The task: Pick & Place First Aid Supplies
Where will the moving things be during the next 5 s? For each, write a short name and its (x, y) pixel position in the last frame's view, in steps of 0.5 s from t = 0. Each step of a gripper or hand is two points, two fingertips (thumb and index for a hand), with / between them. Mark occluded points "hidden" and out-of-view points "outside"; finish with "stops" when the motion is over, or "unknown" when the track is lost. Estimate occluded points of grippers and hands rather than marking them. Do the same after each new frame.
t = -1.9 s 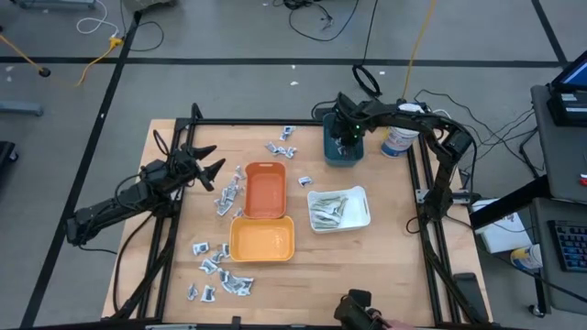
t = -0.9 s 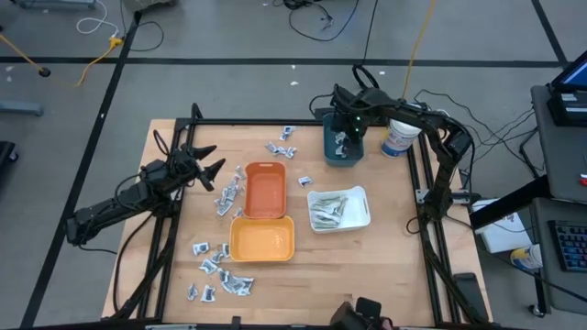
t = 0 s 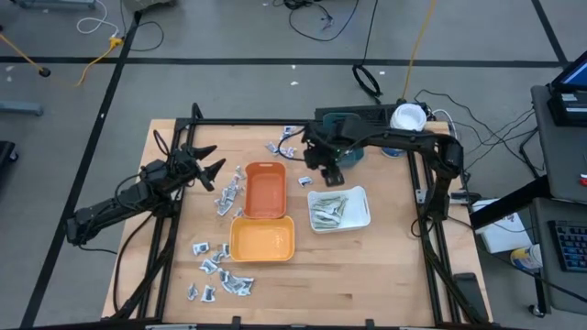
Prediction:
small white sachet 2: (305, 181) (305, 181) (305, 181) (305, 181) (307, 176) (311, 162) (325, 139) (333, 137) (337, 146) (337, 147) hidden
robot's right gripper: (322, 170)/(319, 159) (310, 181)/(307, 170) (308, 185)/(305, 176) (306, 180)/(306, 180) (304, 169)/(304, 169) (315, 160)/(315, 160) (330, 135)/(330, 135) (337, 137)/(337, 137) (339, 146)/(339, 142) (341, 144)/(342, 131) (337, 152)/(333, 137)

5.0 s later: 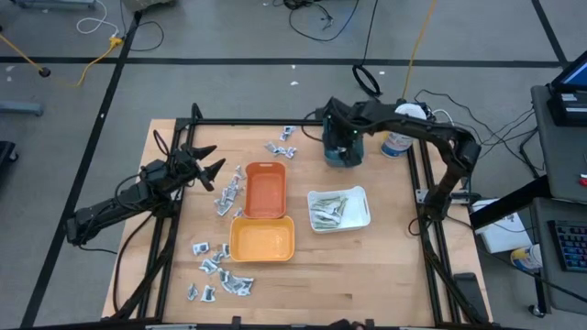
small white sachet 3: (290, 152) (290, 152) (290, 152) (287, 151) (285, 150) (283, 149) (276, 126) (310, 123) (331, 129) (337, 141) (337, 142)
hand on the right: outside (332, 328)/(325, 321) (299, 324)/(295, 305) (299, 325)/(294, 311) (299, 327)/(293, 316) (299, 328)/(293, 322) outside outside outside outside outside
robot's right gripper: (337, 152)/(333, 137) (317, 151)/(311, 138) (294, 147)/(288, 134) (294, 154)/(288, 142) (290, 153)/(289, 149) (278, 142)/(278, 141) (280, 123)/(280, 123) (318, 121)/(318, 121) (335, 125)/(335, 125) (341, 134)/(341, 134) (343, 139)/(344, 134)

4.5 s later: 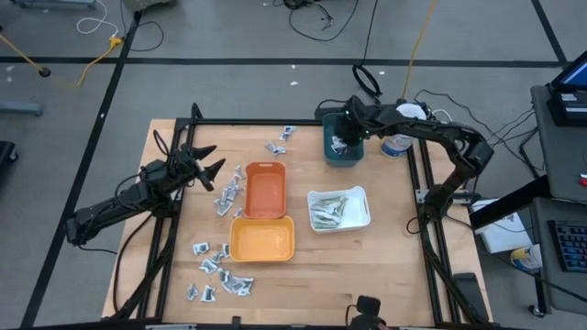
hand on the left: outside outside outside outside outside outside (235, 314)/(231, 301) (229, 318)/(237, 297) (229, 320)/(244, 297) (230, 321)/(244, 301) (226, 323)/(239, 307)
robot's left gripper: (217, 146)/(226, 159) (217, 146)/(226, 159) (217, 146)/(226, 159) (217, 146)/(224, 156) (219, 142)/(228, 153) (246, 124)/(256, 139) (260, 125)/(261, 142) (264, 136)/(262, 150) (269, 140)/(265, 153) (271, 144)/(267, 154) (266, 147)/(266, 148)
robot's right gripper: (341, 134)/(341, 134) (343, 139)/(344, 134) (341, 138)/(343, 129) (341, 138)/(343, 130) (339, 136)/(341, 128) (332, 123)/(336, 113) (340, 93)/(347, 79) (344, 93)/(351, 80) (342, 98)/(349, 86) (335, 110)/(341, 97) (334, 106)/(340, 93)

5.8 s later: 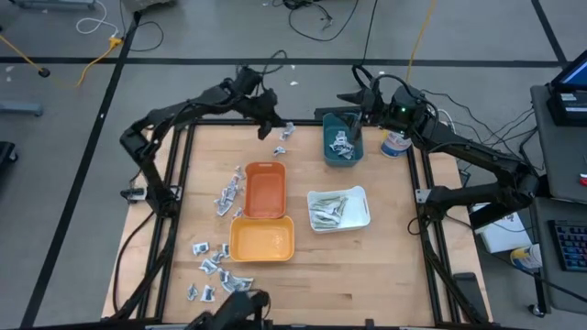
small white sachet 4: (289, 126) (297, 135) (304, 144) (309, 145) (320, 143) (334, 146) (333, 148) (333, 152) stops
robot's left gripper: (288, 126)/(288, 126) (299, 133)/(299, 133) (305, 144)/(305, 144) (306, 147)/(306, 147) (293, 132)/(296, 140) (285, 123)/(291, 132) (275, 125)/(282, 134) (259, 123)/(267, 133) (267, 135)/(274, 144) (272, 147)/(279, 157) (273, 152)/(278, 158)
robot's right gripper: (334, 105)/(340, 92) (327, 121)/(329, 109) (307, 148)/(307, 136) (305, 144)/(305, 143) (318, 129)/(318, 129) (327, 133)/(327, 133) (329, 136)/(331, 129) (318, 134)/(322, 122) (316, 127)/(321, 115) (316, 123)/(320, 111) (317, 119)/(322, 107)

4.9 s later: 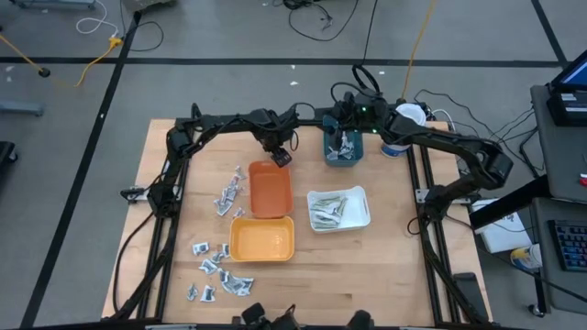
small white sachet 5: hidden hidden (278, 142) (285, 140) (296, 140) (300, 142) (300, 145) (330, 147) stops
robot's left gripper: (272, 149)/(278, 157) (274, 155)/(274, 155) (273, 145)/(273, 145) (285, 142)/(285, 142) (298, 140)/(298, 140) (302, 146)/(302, 146) (302, 145)/(302, 147) (296, 133)/(299, 142) (294, 130)/(299, 140) (278, 123)/(287, 134) (272, 113)/(283, 123)
robot's right gripper: (317, 121)/(321, 109) (318, 115)/(323, 103) (319, 117)/(323, 105) (314, 128)/(317, 117) (304, 132)/(306, 120) (300, 140)/(301, 130) (301, 139)/(301, 139) (323, 136)/(323, 136) (333, 132)/(333, 129) (332, 134)/(336, 123) (328, 128)/(333, 117)

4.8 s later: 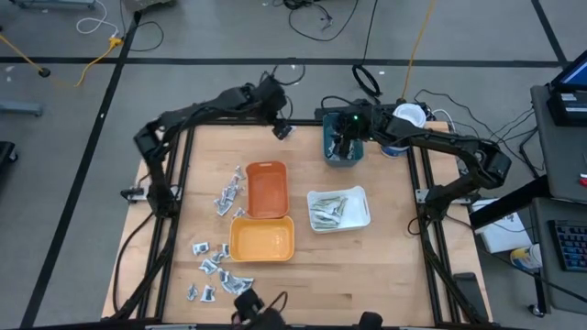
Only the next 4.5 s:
small white sachet 6: (287, 132) (287, 132) (287, 132) hidden hidden hidden (289, 130) (298, 147) (305, 155) (307, 158)
robot's left gripper: (275, 114)/(285, 124) (274, 118)/(285, 127) (278, 129)/(288, 139) (282, 129)/(291, 138) (287, 137)/(287, 137) (283, 137)/(284, 137) (281, 131)/(281, 131) (295, 147)/(295, 147) (303, 154)/(303, 154) (308, 156)/(308, 156)
robot's right gripper: (329, 130)/(334, 119) (328, 127)/(333, 116) (326, 129)/(331, 118) (323, 125)/(328, 114) (320, 121)/(324, 112) (319, 118)/(322, 110) (316, 122)/(319, 114) (308, 142)/(308, 133) (307, 154)/(306, 146) (307, 152)/(307, 152)

